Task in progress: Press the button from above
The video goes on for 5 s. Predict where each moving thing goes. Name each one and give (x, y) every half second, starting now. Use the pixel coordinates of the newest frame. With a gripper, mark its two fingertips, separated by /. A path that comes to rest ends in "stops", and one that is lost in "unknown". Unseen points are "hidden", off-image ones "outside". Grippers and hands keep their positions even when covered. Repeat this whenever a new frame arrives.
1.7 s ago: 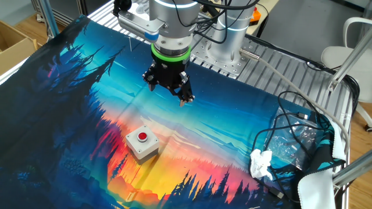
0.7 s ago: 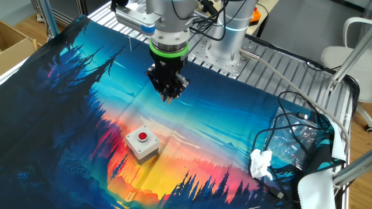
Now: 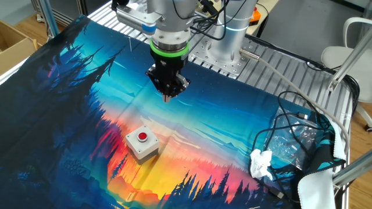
gripper: (167, 100)/(167, 100) (166, 101)/(166, 101) (160, 105)/(160, 105) (155, 111)/(155, 111) (150, 116)/(150, 116) (146, 121)/(146, 121) (144, 124)/(144, 124) (142, 127)/(142, 127) (142, 130)/(142, 130) (141, 132)/(141, 132) (142, 135)/(142, 135)

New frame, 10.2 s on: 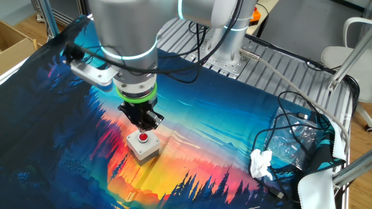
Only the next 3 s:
gripper: (143, 131)/(143, 131) (143, 134)/(143, 134) (144, 137)/(144, 137) (144, 138)/(144, 138) (142, 136)/(142, 136) (140, 127)/(140, 127) (138, 119)/(138, 119)

